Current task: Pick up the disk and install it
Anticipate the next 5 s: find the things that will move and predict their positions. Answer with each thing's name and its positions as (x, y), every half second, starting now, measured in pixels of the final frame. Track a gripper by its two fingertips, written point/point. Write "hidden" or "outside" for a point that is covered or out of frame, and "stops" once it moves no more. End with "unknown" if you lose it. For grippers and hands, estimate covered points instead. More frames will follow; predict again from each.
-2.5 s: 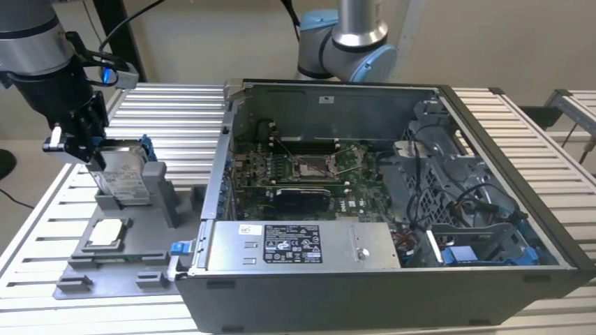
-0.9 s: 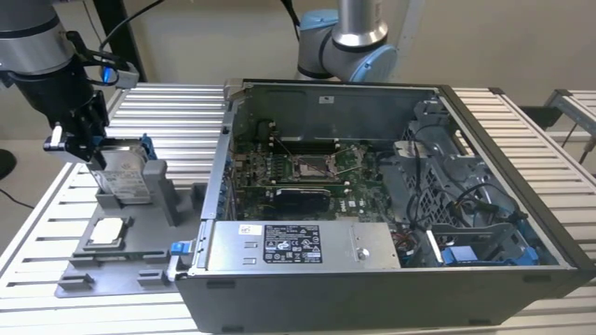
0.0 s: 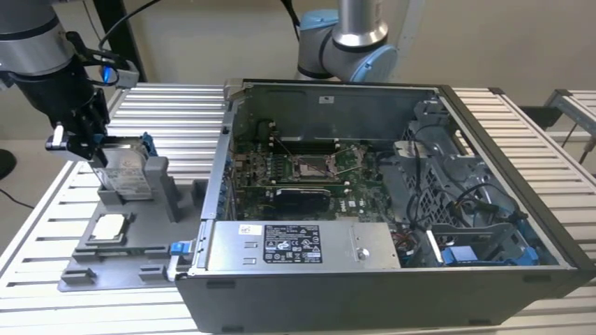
hard disk in blue caddy: (128, 167) (128, 167) (127, 167) (127, 166) (126, 165) (126, 164) (125, 162) (124, 161) (123, 159) stops
black robot gripper: (100, 167)/(103, 155) (100, 167)/(103, 155) (99, 166)/(103, 155) (99, 165)/(102, 154) (98, 164)/(102, 153) (97, 163)/(101, 152) (96, 161)/(100, 150) (95, 159)/(98, 148) (93, 157)/(97, 146) stops

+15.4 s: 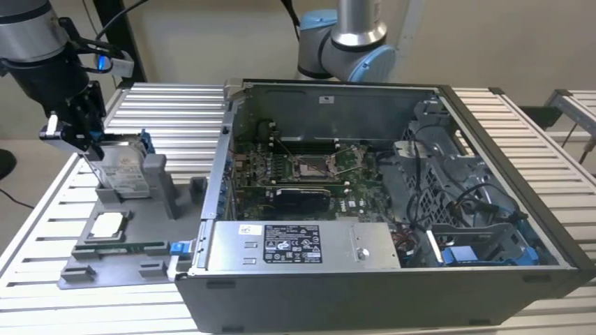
hard disk in blue caddy: (124, 167) (124, 166) (124, 165) (122, 159) (118, 152) (114, 143) (109, 135) (104, 125) (100, 115) (95, 105) (90, 95)
black robot gripper: (95, 160)/(99, 149) (95, 160)/(99, 149) (95, 158)/(99, 147) (91, 153)/(95, 141) (86, 145)/(90, 134) (81, 135)/(85, 125) (76, 125)/(79, 115) (70, 114)/(74, 104) (63, 102)/(68, 93) (57, 91)/(62, 82) (51, 80)/(56, 72)

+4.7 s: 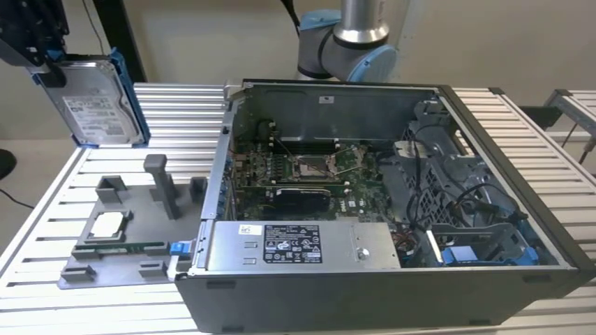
hard disk in blue caddy: (93, 101) (88, 91) (82, 80) (76, 67) (69, 53) (63, 38) (54, 21) (56, 13) (63, 12) (71, 11) (77, 10)
black robot gripper: (55, 87)/(60, 78) (49, 76)/(54, 68) (42, 63)/(47, 55) (34, 48)/(39, 41) (24, 31)/(30, 24) (17, 19)/(23, 12) outside outside outside outside outside

